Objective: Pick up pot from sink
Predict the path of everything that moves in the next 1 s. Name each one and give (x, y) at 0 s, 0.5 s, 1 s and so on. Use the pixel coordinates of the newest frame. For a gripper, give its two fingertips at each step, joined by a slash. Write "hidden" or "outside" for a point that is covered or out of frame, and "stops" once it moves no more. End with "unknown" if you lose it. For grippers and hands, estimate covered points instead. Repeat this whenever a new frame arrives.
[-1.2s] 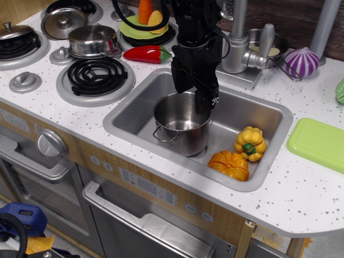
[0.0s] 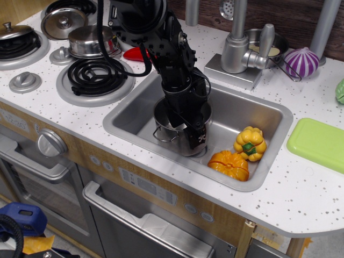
black robot gripper: (175, 126)/(193, 148) (176, 131)/(185, 144) (180, 134)/(183, 139)

